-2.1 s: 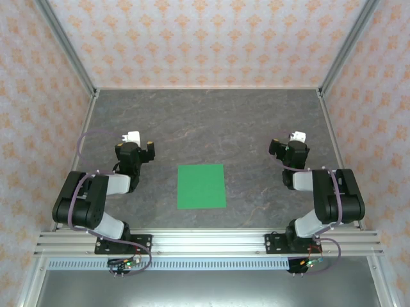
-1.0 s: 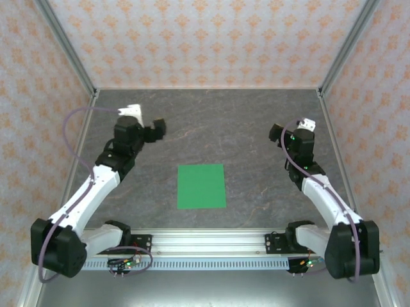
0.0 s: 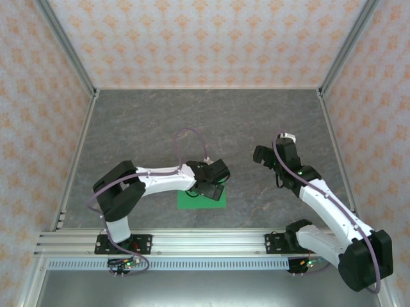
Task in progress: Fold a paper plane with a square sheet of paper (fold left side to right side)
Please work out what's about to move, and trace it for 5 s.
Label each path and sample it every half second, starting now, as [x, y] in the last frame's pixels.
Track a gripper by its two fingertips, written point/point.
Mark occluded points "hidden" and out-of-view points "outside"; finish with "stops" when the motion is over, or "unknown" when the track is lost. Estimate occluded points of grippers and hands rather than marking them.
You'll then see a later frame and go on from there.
green paper sheet: [201, 186] [204, 179] [206, 173] [208, 170] [209, 167] [209, 167] [208, 167] [205, 165] [209, 148] [213, 134] [210, 140]
robot's left gripper: [194, 183]/[215, 192] [195, 182]/[215, 188] [202, 163]/[221, 167] [203, 160]/[223, 163] [191, 161]/[207, 159] [191, 165]/[207, 163] [191, 165]/[205, 163] [184, 159]/[197, 156] [166, 146]/[179, 141] [170, 130]/[179, 134] [186, 124]/[193, 138]
robot's right gripper: [260, 151]/[283, 157] [261, 152]/[284, 157] [261, 151]/[284, 157] [256, 151]/[279, 156] [226, 153]/[248, 158] [220, 161]/[241, 165] [214, 162]/[233, 165] [212, 162]/[218, 164] [214, 143]/[218, 145] [214, 135]/[216, 133] [216, 144]/[216, 140]

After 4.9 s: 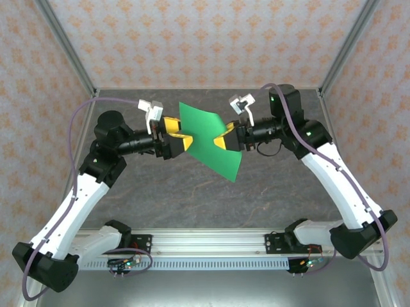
green paper sheet: [210, 139] [211, 145] [212, 149] [208, 164] [207, 163] [211, 162] [215, 162] stops
robot's left gripper: [185, 124]/[192, 137] [191, 135]/[193, 140] [192, 147]/[192, 148] [192, 165]/[193, 165] [193, 159]/[193, 159] [198, 154]/[206, 152] [209, 158]/[219, 155] [212, 156]/[217, 154] stops
robot's right gripper: [215, 142]/[215, 139] [218, 145]/[218, 140] [227, 135]/[243, 129] [226, 149]/[235, 152] [220, 159]/[223, 161] [220, 159]/[223, 161] [220, 155]/[225, 159] [223, 147]/[228, 153] [219, 149]/[223, 153] [218, 147]/[222, 151] [218, 153]/[218, 153]

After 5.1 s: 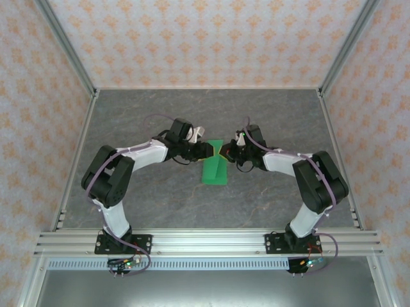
robot's left gripper: [209, 156]/[215, 154] [198, 160]/[209, 157] [203, 161]/[213, 159] stops
robot's right gripper: [219, 153]/[219, 153] [225, 158]/[225, 158] [226, 158]/[227, 158] [226, 155]/[233, 158] [233, 153]/[241, 157] [234, 154]/[242, 158] [233, 155]/[241, 159] [232, 154]/[240, 158] stops

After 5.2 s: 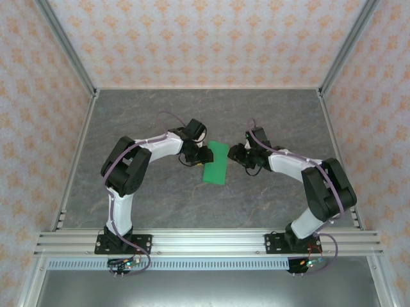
robot's left gripper: [204, 163]/[211, 162] [204, 163]/[211, 162] [203, 163]/[211, 162] [204, 163]/[211, 162] [204, 163]/[211, 162] [204, 163]/[211, 162] [204, 163]/[211, 162] [204, 163]/[211, 162] [203, 163]/[213, 162] [209, 155]/[215, 154] [211, 164]/[216, 163]
robot's right gripper: [230, 155]/[236, 159] [230, 155]/[236, 159] [230, 154]/[237, 158] [230, 154]/[237, 158] [230, 154]/[236, 158] [227, 156]/[234, 159] [225, 158]/[226, 159] stops

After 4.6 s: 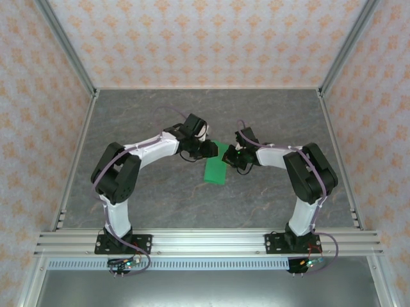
robot's left gripper: [211, 156]/[217, 155] [210, 164]/[216, 164] [202, 168]/[208, 167] [205, 161]/[210, 159] [212, 162]/[217, 161] [211, 162]/[216, 161] [211, 162]/[216, 161] [212, 162]/[217, 162] [209, 168]/[214, 168] [206, 184]/[211, 184] [205, 173]/[211, 173]
robot's right gripper: [224, 161]/[225, 162] [224, 161]/[225, 162] [224, 161]/[225, 162] [224, 161]/[225, 162] [224, 161]/[225, 162] [226, 151]/[227, 152] [217, 145]/[218, 145] [217, 146]/[218, 147] stops

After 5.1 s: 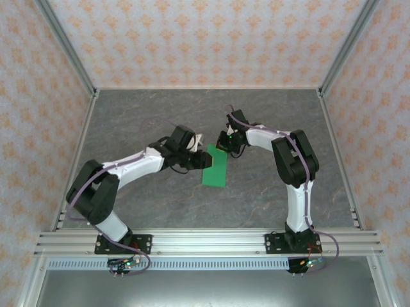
green paper sheet: [215, 166] [215, 165] [215, 164] [217, 164] [217, 164] [217, 165] [217, 165] [218, 165] [218, 164] [222, 166] [224, 166]
robot's left gripper: [207, 165]/[212, 165] [210, 170]/[215, 169] [210, 172]/[215, 171] [211, 173]/[216, 172] [216, 164]/[221, 163] [213, 164]/[218, 163] [210, 156]/[215, 155] [211, 148]/[216, 146] [211, 144]/[216, 142] [196, 140]/[201, 137] [213, 157]/[218, 156]
robot's right gripper: [218, 149]/[219, 149] [217, 146]/[219, 147] [224, 152]/[225, 153] [225, 174]/[225, 174] [226, 175]/[226, 176] [226, 175]/[227, 176] [226, 175]/[227, 175] [226, 175]/[227, 175] [226, 175]/[227, 175] [231, 174]/[232, 174] [236, 159]/[248, 162]

